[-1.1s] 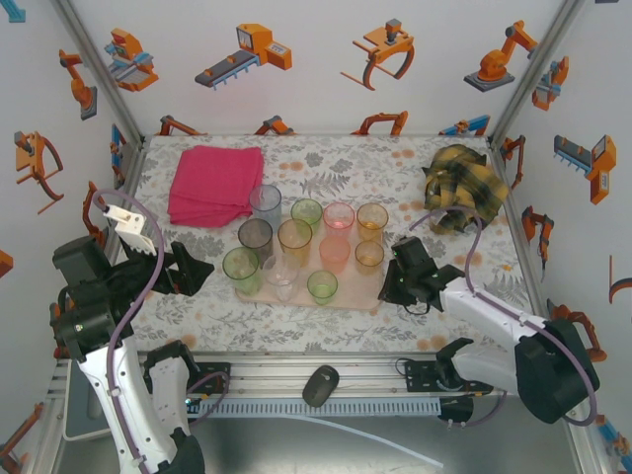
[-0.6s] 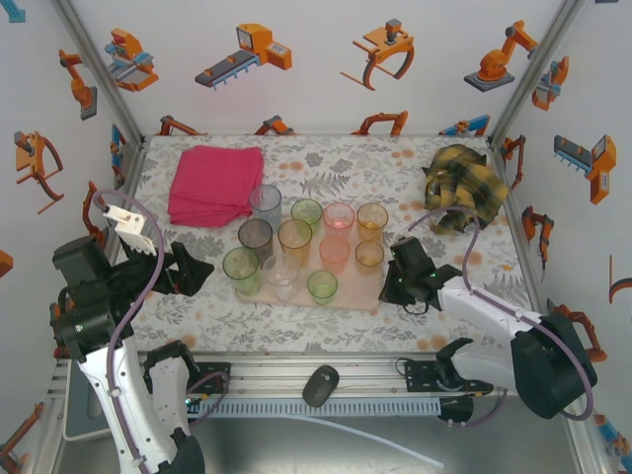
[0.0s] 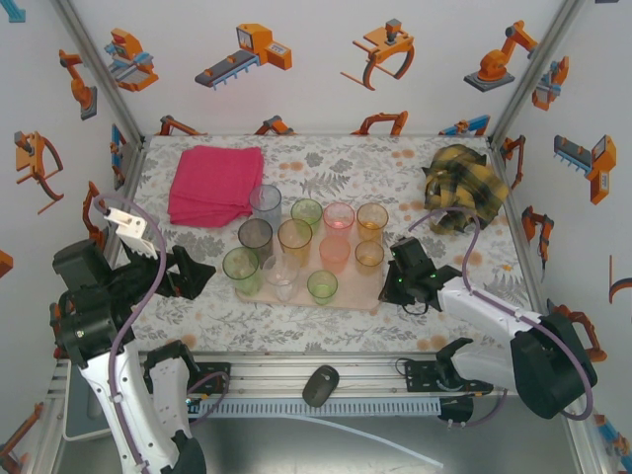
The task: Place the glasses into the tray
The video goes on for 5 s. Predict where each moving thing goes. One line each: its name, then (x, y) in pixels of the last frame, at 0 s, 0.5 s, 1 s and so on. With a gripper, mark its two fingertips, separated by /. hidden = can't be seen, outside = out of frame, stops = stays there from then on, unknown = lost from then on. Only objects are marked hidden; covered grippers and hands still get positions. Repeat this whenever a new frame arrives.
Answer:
robot's left gripper: (173, 243)/(208, 252) (173, 243)/(208, 252) (173, 243)/(208, 253) (173, 243)/(208, 253) (172, 243)/(207, 252) (154, 229)/(191, 230) (131, 218)/(167, 205) (141, 227)/(173, 212) (159, 237)/(187, 224) (171, 228)/(198, 220) (172, 230)/(201, 224)
robot's right gripper: (386, 283)/(391, 284) (388, 283)/(388, 283) (387, 282)/(387, 282) (386, 276)/(386, 276) (383, 273)/(388, 274) (388, 264)/(401, 267) (403, 227)/(441, 235) (409, 219)/(449, 223) (409, 210)/(450, 209) (416, 209)/(457, 209) (428, 210)/(469, 215)

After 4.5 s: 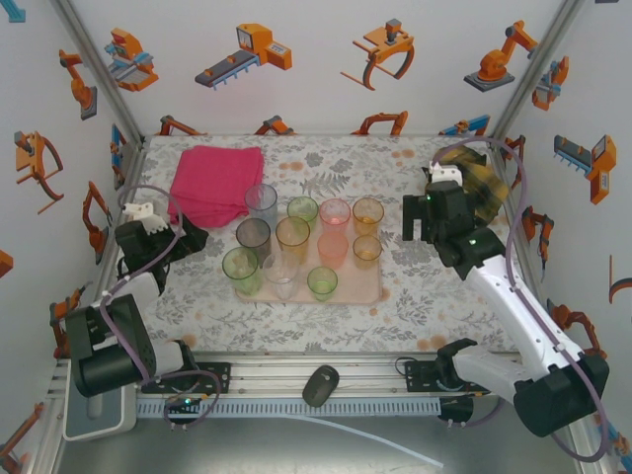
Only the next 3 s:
robot's right gripper: (416, 209)/(457, 209) (428, 210)/(469, 215) (434, 217)/(473, 224) (443, 225)/(479, 234) (443, 226)/(477, 236) (431, 224)/(463, 230) (428, 223)/(461, 228)

